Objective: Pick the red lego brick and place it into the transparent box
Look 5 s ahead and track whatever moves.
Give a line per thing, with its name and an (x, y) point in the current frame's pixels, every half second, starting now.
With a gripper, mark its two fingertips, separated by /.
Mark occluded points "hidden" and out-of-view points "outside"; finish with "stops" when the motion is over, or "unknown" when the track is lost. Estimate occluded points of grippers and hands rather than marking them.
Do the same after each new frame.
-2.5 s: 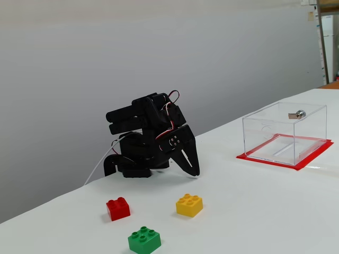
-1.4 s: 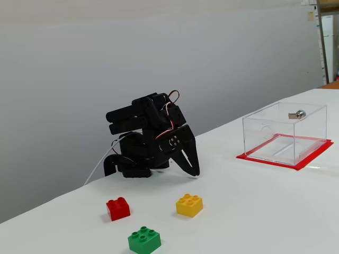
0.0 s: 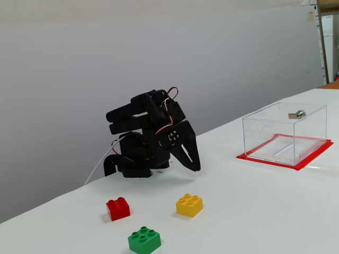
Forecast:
gripper: (196, 169)/(196, 169) (192, 149)/(192, 149) (179, 148)/(179, 148) (164, 160)/(164, 160) (140, 168)/(140, 168) (123, 186)/(123, 186) (119, 188)/(110, 189) (123, 189)/(87, 196) (127, 193)/(91, 202) (128, 200)/(92, 209) (130, 205)/(94, 214)

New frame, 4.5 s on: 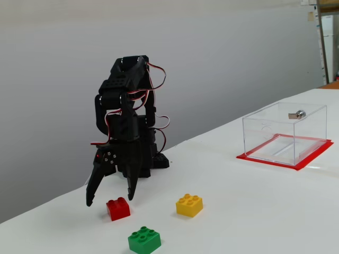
red lego brick: (118, 209) (118, 209) (118, 209) (120, 206) (121, 203) (134, 170) (156, 139) (190, 109) (220, 89) (242, 77) (251, 68)
gripper: (128, 200)/(92, 209) (130, 205)/(94, 214) (131, 205)/(98, 214) (131, 207)/(116, 210) (128, 205)/(112, 207) (140, 176)/(124, 178) (164, 152)/(147, 155) (198, 124)/(183, 128) (229, 101)/(220, 106) (244, 88)/(240, 92) (243, 80)/(245, 82)

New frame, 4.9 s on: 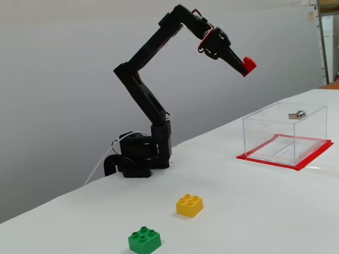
red lego brick: (248, 67) (261, 73) (268, 78) (273, 84) (279, 89) (283, 133) (292, 146) stops
gripper: (244, 79)/(245, 82) (252, 85)/(255, 88) (259, 92)/(264, 95) (268, 97)/(272, 100) (265, 100)/(270, 103) (265, 102)/(273, 107) (264, 102)/(265, 102) (262, 75)/(262, 75) (241, 59)/(241, 59) (208, 59)/(208, 59) (190, 91)/(190, 91)

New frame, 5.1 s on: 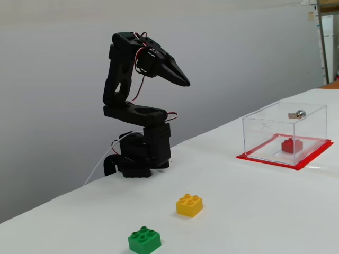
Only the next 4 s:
gripper: (191, 94)/(191, 94) (189, 114)/(189, 114) (202, 135)/(202, 135) (215, 161)/(215, 161) (212, 170)/(212, 170) (196, 175)/(196, 175) stops

